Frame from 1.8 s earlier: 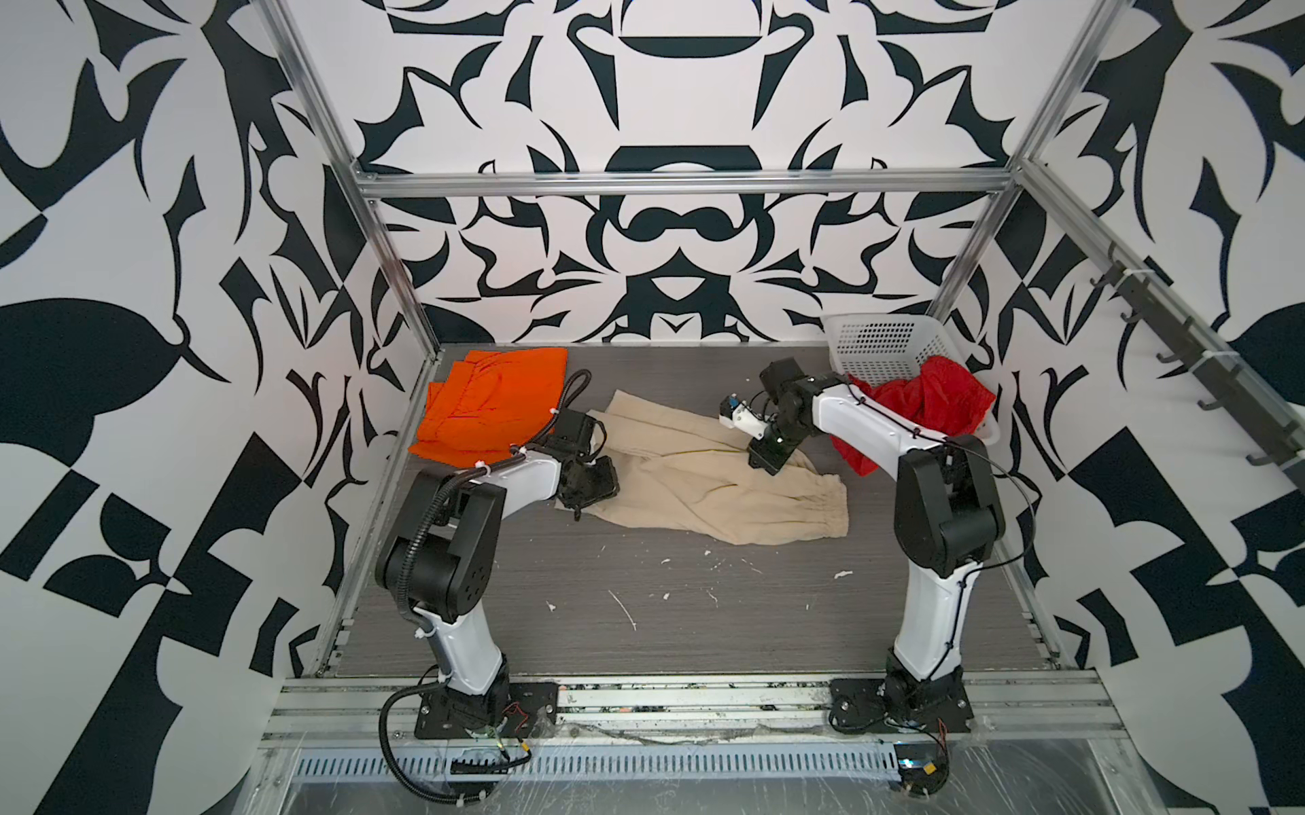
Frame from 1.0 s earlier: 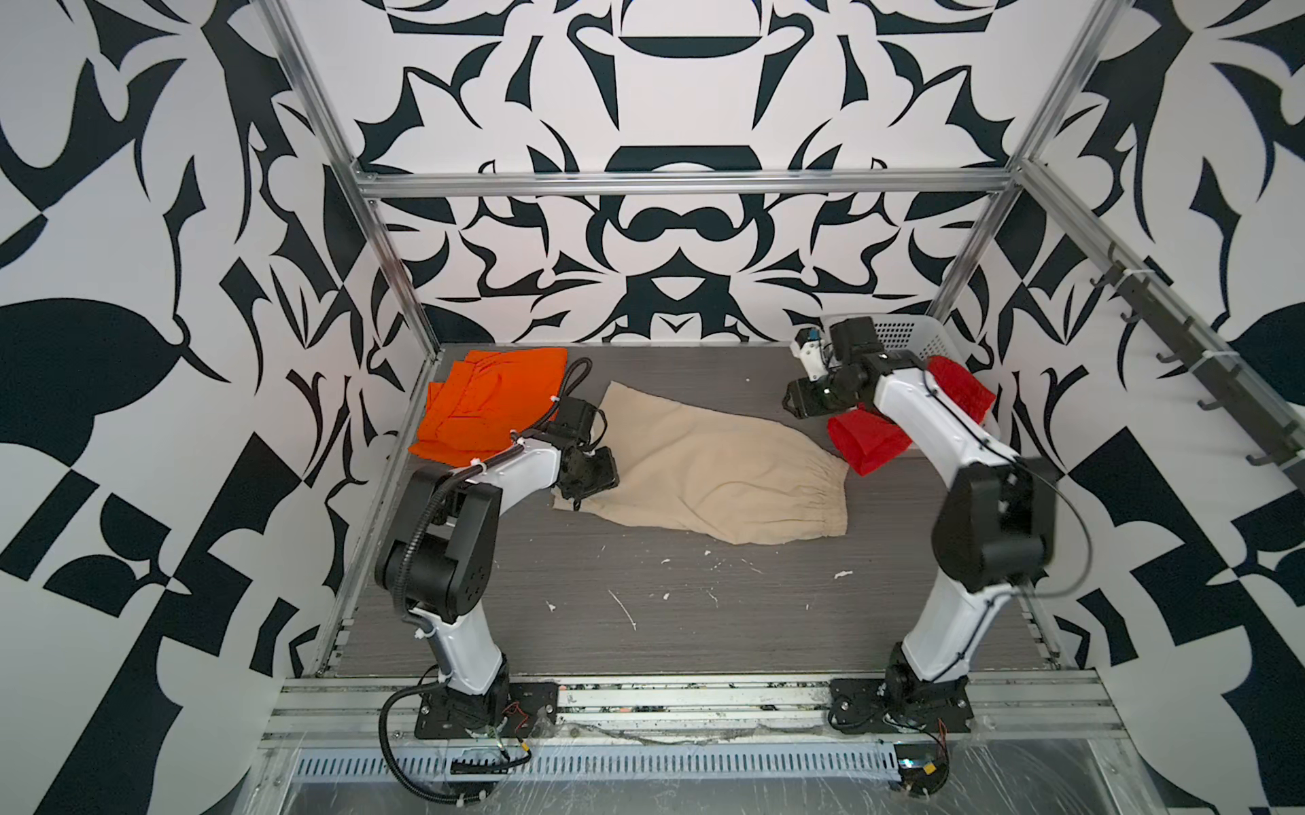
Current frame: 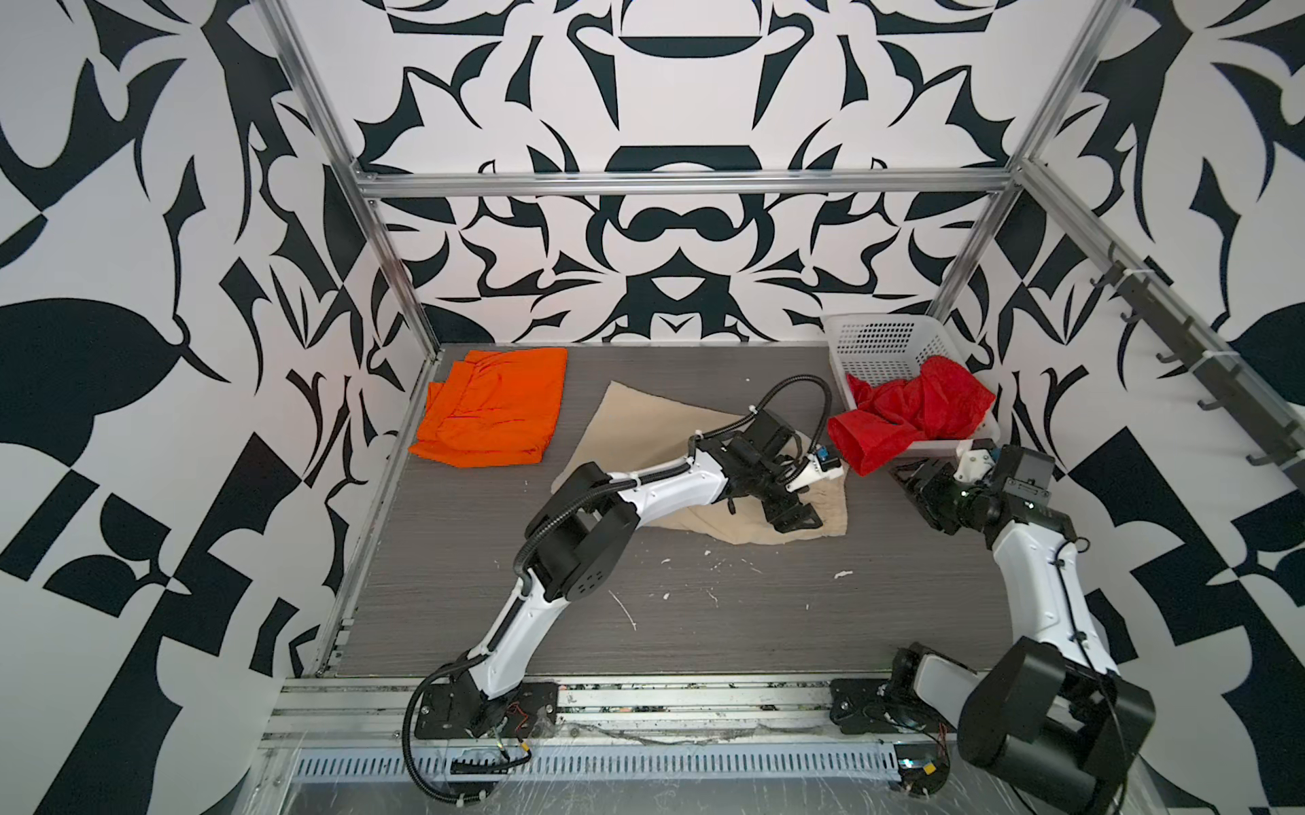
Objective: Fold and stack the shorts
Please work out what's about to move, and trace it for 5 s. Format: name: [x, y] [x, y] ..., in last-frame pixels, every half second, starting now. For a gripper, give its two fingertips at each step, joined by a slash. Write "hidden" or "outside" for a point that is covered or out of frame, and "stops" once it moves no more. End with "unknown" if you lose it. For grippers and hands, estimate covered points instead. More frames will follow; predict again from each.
beige shorts: [705, 471] [698, 468] [690, 466] [687, 467] [699, 478] [735, 494] [730, 489] [705, 485] [696, 488] stops
robot's left gripper: [808, 490]/[821, 523] [822, 520]/[824, 556] [806, 525]/[810, 537] [811, 520]/[815, 531] [813, 522]/[824, 553] [718, 461]/[749, 479] [635, 483]/[664, 476] [632, 498]/[652, 493] [621, 499]/[644, 491] [580, 508]/[604, 486] [597, 505]/[616, 478]
robot's right gripper: [891, 470]/[905, 491] [885, 477]/[899, 500] [860, 490]/[876, 534] [829, 493]/[836, 539] [815, 516]/[819, 527] [845, 496]/[849, 499] [809, 442]/[815, 442] [728, 426]/[734, 424] [668, 460]/[676, 456] [616, 477]/[654, 465] [669, 468]/[703, 470]

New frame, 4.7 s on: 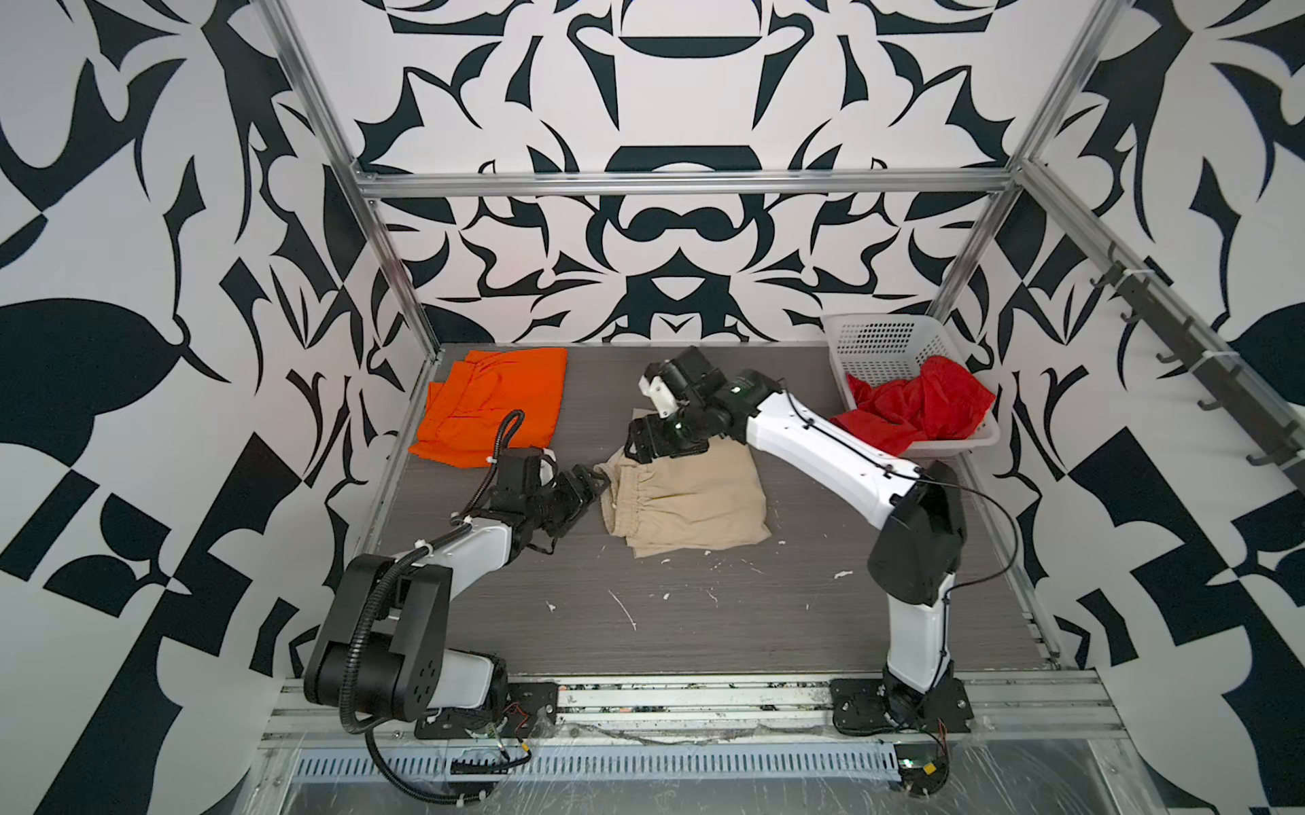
beige shorts: [689, 485] [689, 485] [691, 484] [699, 478] [708, 481] [708, 481] [708, 481] [708, 479] [708, 479] [667, 444] [581, 407]
robot's left gripper: [587, 507]/[609, 481] [602, 509]/[621, 483] [623, 492]/[640, 473] [655, 455]/[659, 452] [667, 452]/[670, 448] [645, 478]/[655, 471] [623, 487]/[652, 466] [642, 492]/[664, 470] [664, 477]/[667, 474] [640, 420]/[645, 419] [572, 368]/[577, 369]
robot's right gripper: [627, 452]/[664, 446] [680, 479]/[715, 483] [744, 471]/[777, 484] [732, 476]/[761, 489] [754, 459]/[785, 476] [711, 448]/[741, 454] [704, 473]/[733, 478] [703, 475]/[730, 479] [697, 478]/[718, 481] [716, 453]/[747, 460] [731, 473]/[762, 481]

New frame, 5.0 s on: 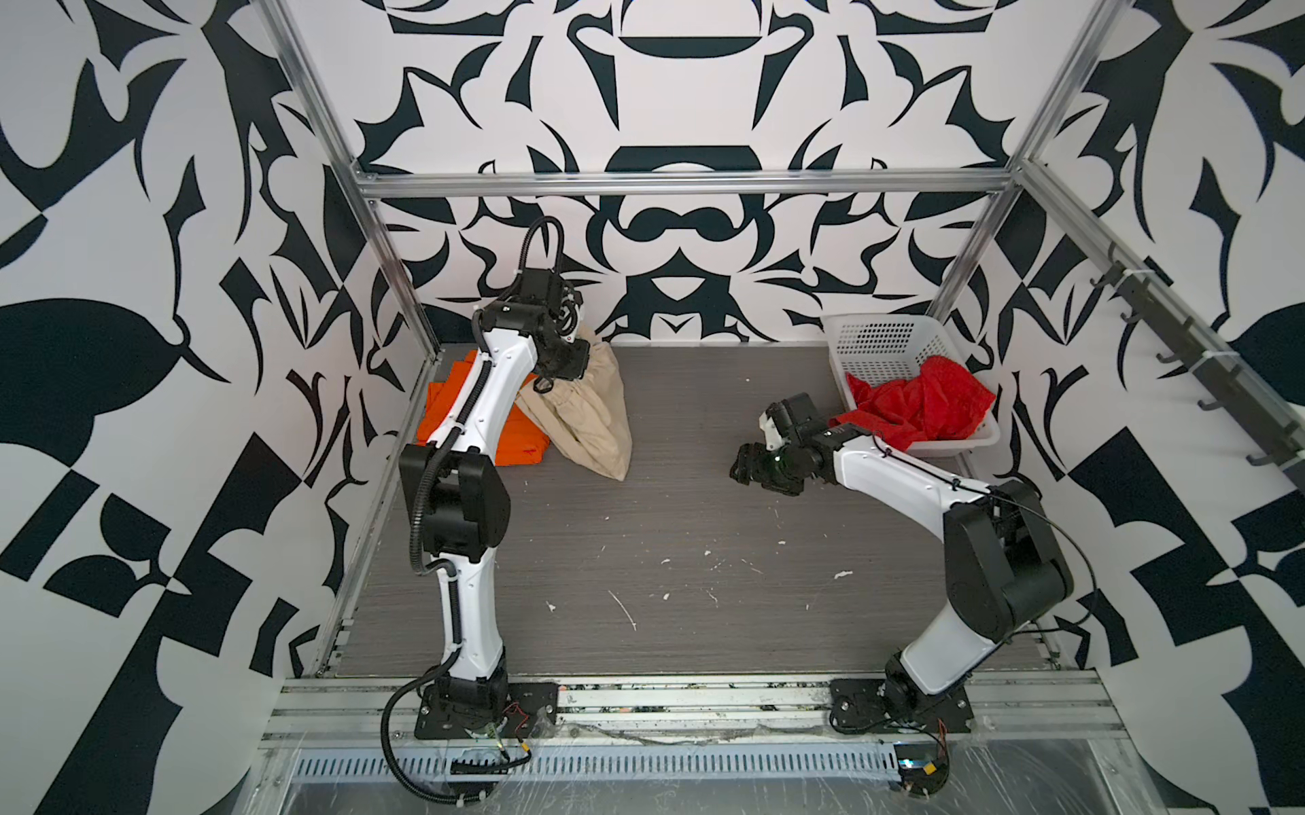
beige shorts: [581, 407] [552, 394] [524, 380] [510, 377] [503, 393] [498, 397] [493, 397] stops
robot's left gripper: [572, 368]/[577, 369] [538, 349]/[544, 351] [512, 344]/[518, 345] [500, 344]/[506, 345] [484, 362]/[489, 362] [471, 361]/[476, 361] [410, 374]/[456, 374] [451, 334]/[497, 334] [469, 416]/[512, 412] [484, 331]/[538, 329] [557, 410]/[605, 409]
robot's right gripper: [731, 473]/[762, 481] [731, 474]/[763, 482] [732, 476]/[763, 484] [733, 478]/[764, 486] [733, 479]/[765, 486] [730, 479]/[762, 486] [728, 474]/[759, 481] [721, 460]/[752, 467] [722, 453]/[753, 460] [792, 394]/[827, 404] [869, 387]/[914, 398]

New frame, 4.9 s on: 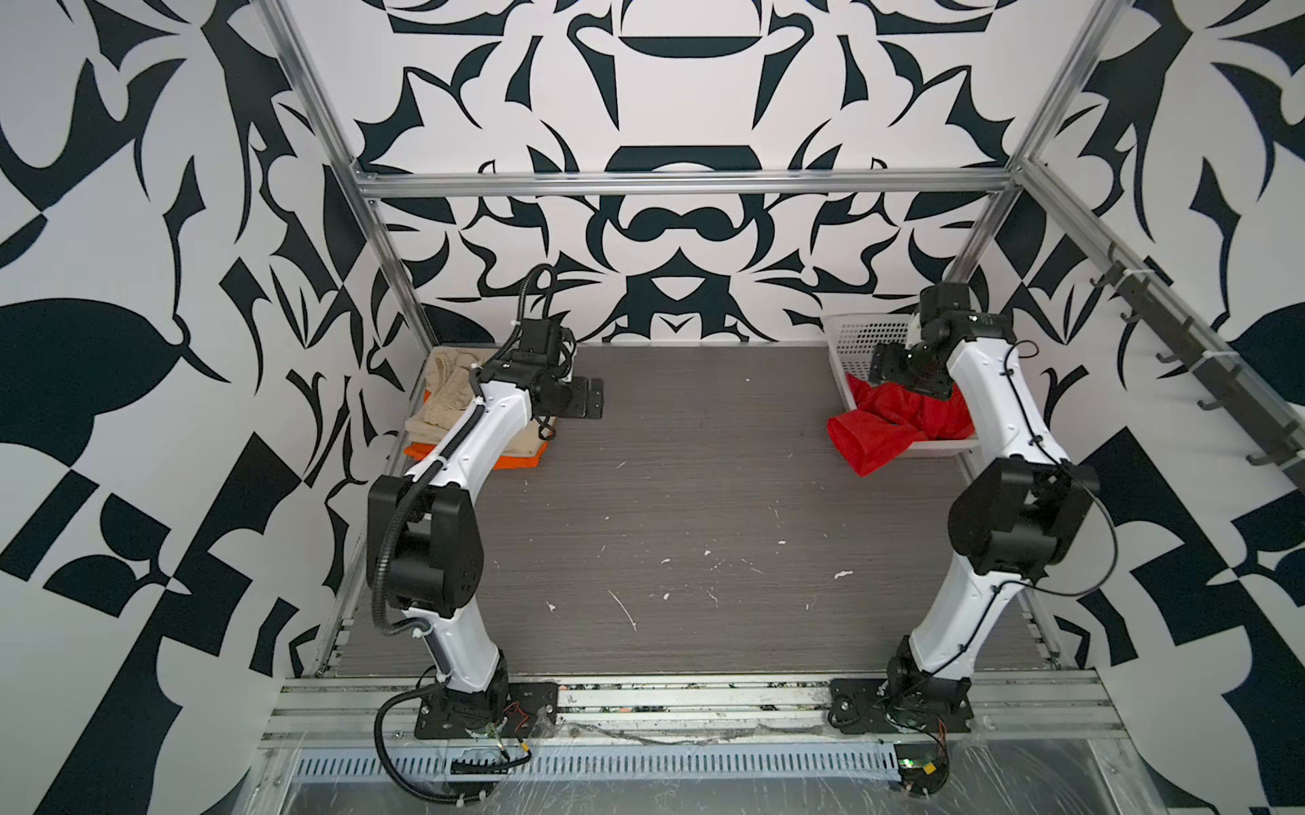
red shorts: [913, 412] [909, 414] [879, 385] [848, 356] [799, 380] [758, 430] [750, 450] [750, 450] [749, 449] [739, 443] [696, 452]
robot's left gripper: [553, 401]/[601, 402] [562, 414]/[609, 413] [564, 414]/[611, 412] [568, 406]/[616, 404] [559, 396]/[609, 393] [560, 410]/[609, 405] [562, 464]/[609, 454] [558, 475]/[604, 458] [557, 478]/[602, 461] [568, 458]/[611, 447] [597, 445]/[631, 465]
robot's right gripper: [870, 376]/[916, 388] [854, 410]/[889, 423] [880, 388]/[881, 388] [876, 297]/[877, 298] [832, 274]/[832, 274] [755, 387]/[787, 399] [728, 427]/[768, 415] [675, 529]/[709, 515] [687, 516]/[693, 513] [676, 424]/[677, 424] [704, 347]/[705, 347]

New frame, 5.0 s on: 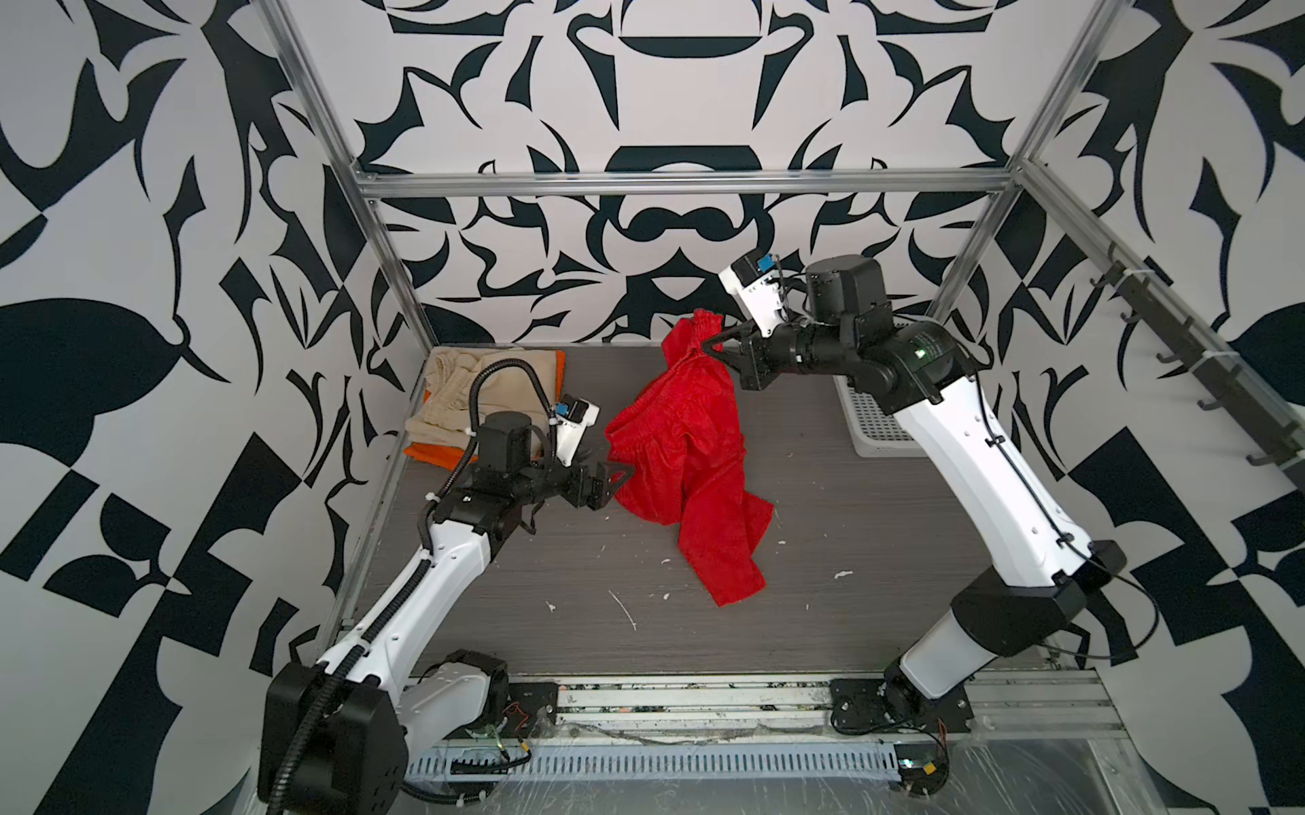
red shorts: [693, 452] [700, 468] [701, 471] [703, 460] [683, 435] [667, 403] [653, 354] [657, 359] [690, 434] [709, 473] [716, 480]
robot's left gripper: [598, 447]/[632, 469] [612, 449]/[639, 479] [626, 445]/[649, 475] [646, 447]/[649, 453] [601, 388]/[603, 390] [553, 320]/[556, 323] [553, 240]/[556, 242] [601, 364]/[602, 366] [691, 537]/[694, 545] [656, 493]/[685, 514] [585, 496]/[621, 481]
robot's right gripper: [705, 349]/[706, 348] [715, 386]/[715, 385] [716, 393]/[716, 392] [724, 384]/[724, 383] [770, 323]/[771, 323] [769, 290]/[770, 290] [730, 222]/[731, 222] [754, 304]/[754, 304] [788, 449]/[789, 450] [796, 440]/[819, 444] [712, 549]/[733, 551]

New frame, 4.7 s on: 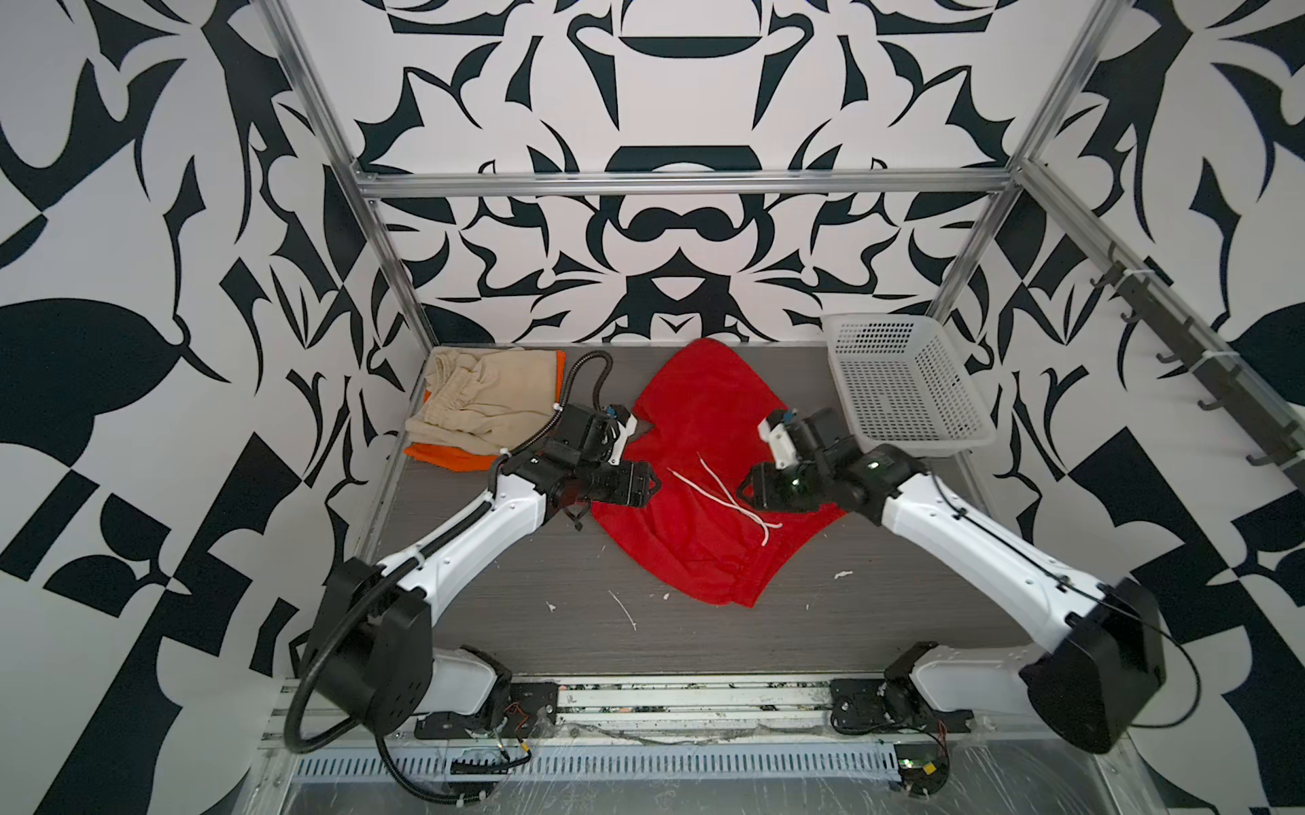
red shorts: [712, 479] [720, 481] [722, 484] [718, 486] [714, 488] [707, 490] [700, 492] [701, 495] [701, 494] [691, 491] [657, 489]
robot's left gripper: [626, 481]/[660, 485] [566, 488]/[602, 467] [569, 494]/[599, 469] [602, 451]/[603, 450] [560, 488]/[583, 472] [533, 523]/[565, 490] [581, 440]/[620, 433] [602, 442]/[624, 461] [612, 461]/[627, 484] [607, 420]/[608, 421] [553, 441]/[590, 460]
robot's right gripper: [738, 492]/[759, 493] [729, 571]/[751, 574] [761, 574]/[785, 578] [761, 568]/[785, 574] [764, 564]/[787, 569] [748, 533]/[772, 536] [736, 556]/[759, 558] [763, 575]/[786, 581] [762, 575]/[786, 581] [749, 558]/[771, 564] [753, 535]/[782, 541]

